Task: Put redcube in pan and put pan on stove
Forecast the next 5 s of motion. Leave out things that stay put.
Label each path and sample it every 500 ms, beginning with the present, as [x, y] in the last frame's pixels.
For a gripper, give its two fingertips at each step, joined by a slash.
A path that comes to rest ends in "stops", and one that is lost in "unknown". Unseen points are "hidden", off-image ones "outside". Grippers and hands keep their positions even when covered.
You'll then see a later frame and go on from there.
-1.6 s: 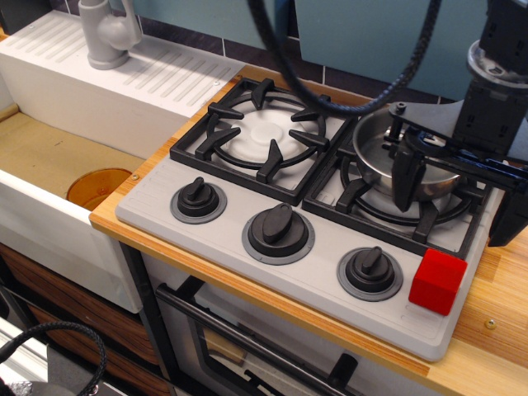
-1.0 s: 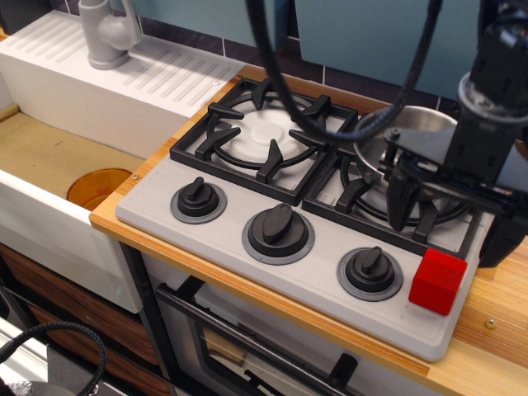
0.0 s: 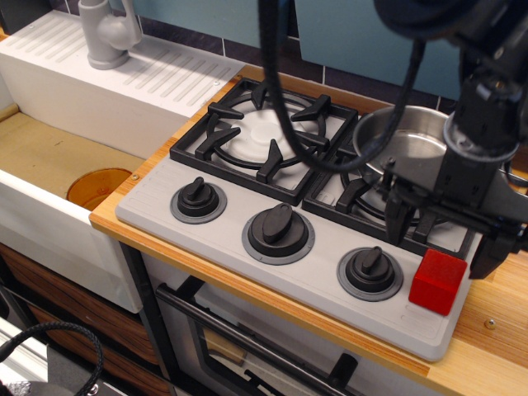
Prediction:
red cube: [437, 281] [437, 281] [437, 281] [456, 268] [478, 236] [504, 144] [491, 113] [481, 130] [475, 147] [468, 152] [462, 148]
steel pan with wire handle: [415, 153] [415, 153] [415, 153] [415, 153] [415, 153] [415, 153] [415, 153] [417, 151] [427, 141] [434, 138] [441, 140]
black robot gripper: [394, 243]/[478, 277] [396, 260]/[478, 295] [398, 278]/[478, 312] [421, 270]/[484, 298] [438, 238]/[502, 269] [471, 146]/[524, 173] [458, 118]/[513, 140] [451, 133]/[503, 157] [446, 149]/[495, 173] [432, 151]/[486, 177] [412, 145]/[475, 174]

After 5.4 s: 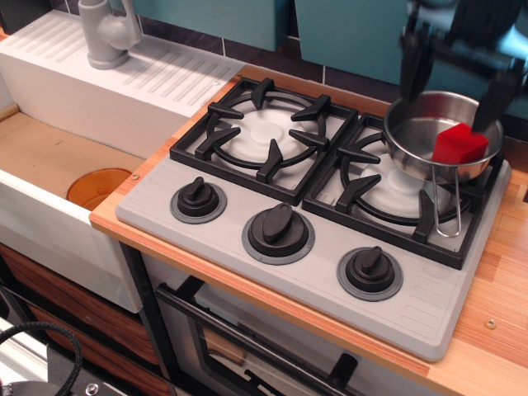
red cube: [460, 147] [460, 147] [460, 147] [460, 147] [460, 148] [459, 157] [448, 194] [439, 166] [410, 110] [378, 71] [335, 90]
steel pan with wire handle: [443, 140] [443, 140] [443, 140] [443, 140] [443, 141] [444, 150] [446, 181] [439, 157] [409, 103] [376, 65] [334, 81]
black robot gripper: [408, 100]/[478, 131] [411, 58]/[483, 90] [401, 60]/[464, 93] [372, 92]/[431, 122] [365, 132]/[422, 155] [367, 157]/[415, 169] [381, 170]/[395, 174] [372, 138]/[388, 143] [343, 83]/[358, 89] [312, 46]/[326, 52] [273, 65]/[286, 71]

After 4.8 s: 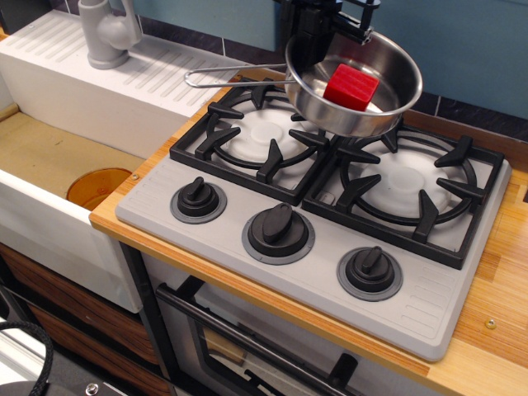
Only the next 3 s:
red cube: [351, 88] [311, 92] [272, 95] [242, 104] [234, 114] [237, 121] [238, 121]
steel pan with wire handle: [350, 81] [311, 82] [273, 82] [243, 91] [233, 103] [234, 112] [234, 112]
black robot gripper: [286, 64]/[300, 69] [253, 67]/[265, 73] [219, 70]/[230, 77] [195, 79]/[206, 85] [191, 82]/[205, 91] [191, 81]/[219, 98] [195, 67]/[235, 92]

